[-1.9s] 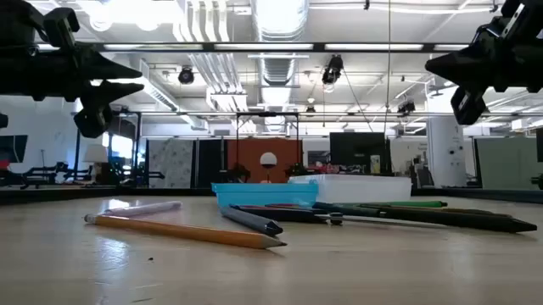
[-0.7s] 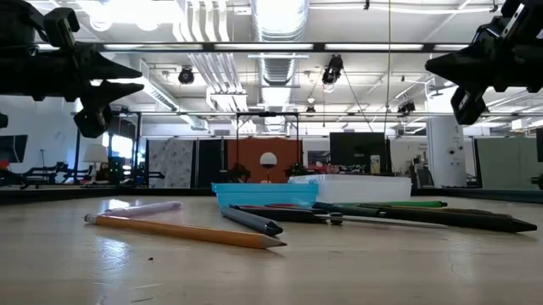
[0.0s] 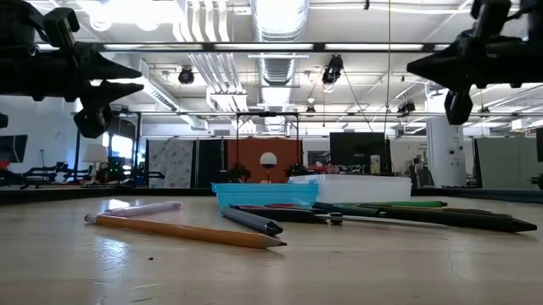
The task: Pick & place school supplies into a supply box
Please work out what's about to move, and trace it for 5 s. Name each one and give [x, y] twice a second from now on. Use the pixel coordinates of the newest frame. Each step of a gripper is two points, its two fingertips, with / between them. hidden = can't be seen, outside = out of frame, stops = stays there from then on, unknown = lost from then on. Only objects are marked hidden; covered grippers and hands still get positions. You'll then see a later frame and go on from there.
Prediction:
scissors with red and black handles: [331, 215] [331, 215] [331, 215] [331, 215] [331, 215] [331, 215] [335, 215] [342, 206] [355, 184] [367, 162] hidden
robot's right gripper: [404, 70]/[404, 70] [363, 88]/[363, 88] [340, 133]/[340, 133] [292, 154]/[292, 154] [275, 178]/[285, 184] [268, 197]/[290, 198] [276, 228]/[293, 224] [312, 222]/[317, 220] [342, 112]/[347, 115] [343, 159]/[352, 158] [324, 165]/[330, 164]

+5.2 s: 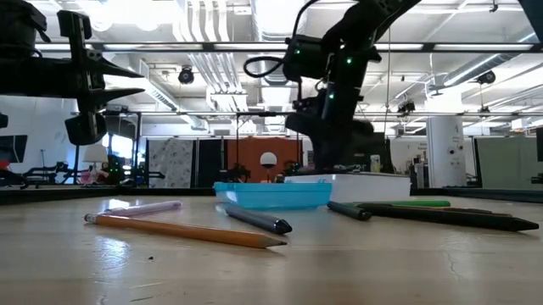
light purple pen: [141, 209] [141, 209] [141, 209] [141, 209] [141, 209] [143, 209] [145, 209] [147, 208] [234, 176] [327, 141] hidden
black marker: [349, 211] [346, 211] [347, 211] [348, 211] [348, 211] [348, 211] [348, 211] [348, 211] [342, 211] [337, 210] [335, 210]
clear supply box with blue lid: [312, 191] [315, 191] [313, 192] [312, 192] [312, 192] [312, 192] [312, 192] [312, 192] [318, 192] [323, 192] [325, 191]
robot's left gripper: [142, 95]/[142, 86] [142, 95]/[142, 86] [135, 110]/[137, 101] [136, 130]/[140, 123] [158, 162]/[167, 157] [147, 209]/[168, 207] [147, 218]/[167, 216] [159, 219]/[161, 219] [265, 105]/[266, 104] [330, 120]/[331, 119] [350, 161]/[355, 156]
robot's right gripper: [318, 171]/[324, 170] [313, 172]/[317, 170] [309, 157]/[318, 154] [341, 124]/[352, 125] [396, 110]/[403, 113] [400, 108]/[407, 112] [392, 118]/[400, 121] [393, 116]/[401, 119] [391, 96]/[401, 102] [395, 96]/[407, 102] [411, 99]/[425, 105]

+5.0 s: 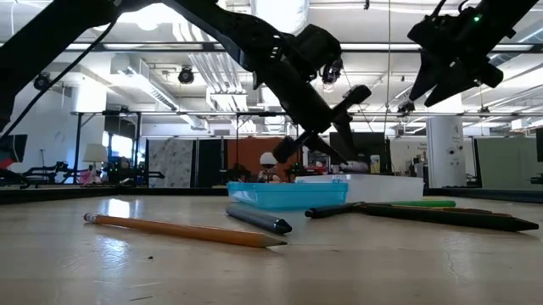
orange pencil: [186, 231] [186, 231] [186, 231] [187, 230] [190, 227] [176, 151] [278, 129] [337, 151] hidden hidden hidden
robot's left gripper: [349, 161]/[356, 155] [324, 122]/[334, 113] [219, 160]/[196, 154] [178, 216]/[147, 225] [155, 239]/[144, 242] [165, 183]/[165, 183] [286, 117]/[286, 117] [336, 157]/[336, 157] [344, 179]/[344, 179] [349, 178]/[346, 182] [315, 138]/[313, 141]
robot's right gripper: [412, 99]/[425, 105] [414, 102]/[425, 105] [418, 109]/[426, 110] [417, 109]/[426, 110] [417, 109]/[426, 110] [415, 105]/[425, 107] [412, 79]/[424, 83] [414, 75]/[426, 80] [421, 81]/[432, 84] stops

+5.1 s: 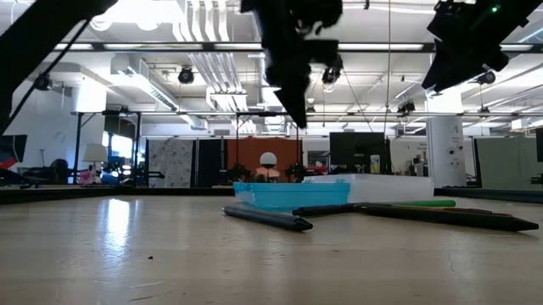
yellow highlighter: hidden hidden hidden hidden [424, 200] [424, 200] [424, 200] [424, 200] [422, 200] [396, 175] [362, 140]
clear supply box with blue lid: [333, 191] [333, 191] [336, 190] [340, 185] [325, 192] [310, 192] [286, 191] stops
robot's left gripper: [303, 126]/[303, 127] [259, 132]/[251, 131] [227, 121]/[225, 118] [202, 127]/[201, 125] [203, 130]/[202, 129] [205, 130]/[204, 129] [205, 130]/[204, 129] [208, 130]/[207, 129] stops
robot's right gripper: [424, 88]/[434, 91] [435, 116]/[446, 120] [403, 164]/[416, 166] [397, 187]/[409, 188] [386, 170]/[397, 172] [393, 193]/[396, 194] [376, 182]/[380, 182] [402, 192]/[415, 190] [417, 212]/[424, 210] [397, 188]/[398, 188] [327, 148]/[327, 149]

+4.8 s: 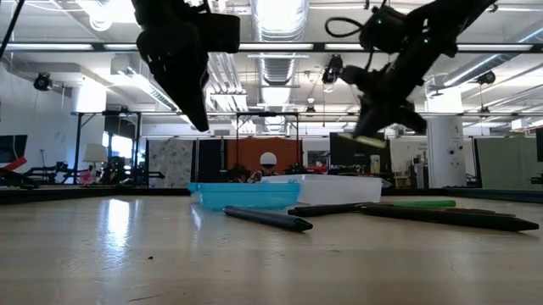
dark grey pen: [267, 219] [267, 219] [267, 219] [267, 219] [267, 218] [265, 218] [266, 176] [323, 122] hidden hidden hidden
robot's left gripper: [209, 129]/[208, 128] [208, 128]/[207, 127] [246, 108]/[236, 104] [291, 162]/[276, 167] [278, 205]/[260, 211] [248, 227]/[242, 229] [268, 193]/[265, 193] [320, 113]/[322, 111] [324, 130]/[325, 128] [308, 153]/[314, 147] [325, 118]/[332, 108]
robot's right gripper: [353, 140]/[354, 141] [304, 163]/[312, 166] [341, 133]/[350, 140] [380, 124]/[390, 135] [385, 127]/[397, 139] [385, 129]/[397, 139] [391, 137]/[402, 146] [391, 122]/[405, 133] [403, 107]/[418, 118] [401, 119]/[417, 128] [431, 133]/[427, 140]

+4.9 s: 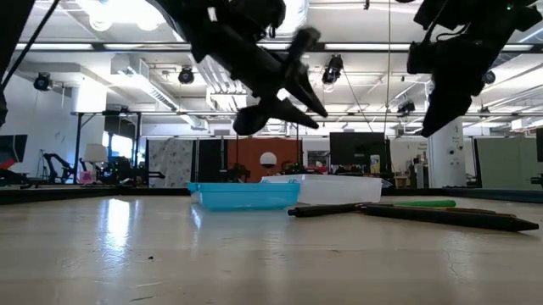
black marker: [328, 209] [328, 209] [328, 209] [327, 209] [327, 209] [326, 209] [325, 209] [323, 209] [329, 208] [341, 208] hidden
green marker: [407, 205] [407, 205] [407, 205] [407, 205] [407, 205] [407, 205] [407, 205] [407, 205] [412, 205] [423, 205] [431, 206]
robot's left gripper: [321, 124]/[328, 116] [284, 146]/[293, 141] [318, 186]/[330, 184] [335, 215]/[347, 216] [340, 215]/[340, 215] [341, 167]/[342, 167] [319, 178]/[337, 174] [314, 214]/[331, 214] [316, 223]/[318, 223] [351, 194]/[353, 194] [342, 146]/[343, 146]
robot's right gripper: [424, 128]/[424, 137] [434, 145]/[431, 150] [436, 146]/[433, 151] [445, 150]/[441, 154] [444, 150]/[441, 154] [443, 149]/[439, 154] [442, 149]/[439, 153] [442, 151]/[439, 154] [442, 151]/[439, 154] [440, 151]/[438, 154] [428, 145]/[437, 148]

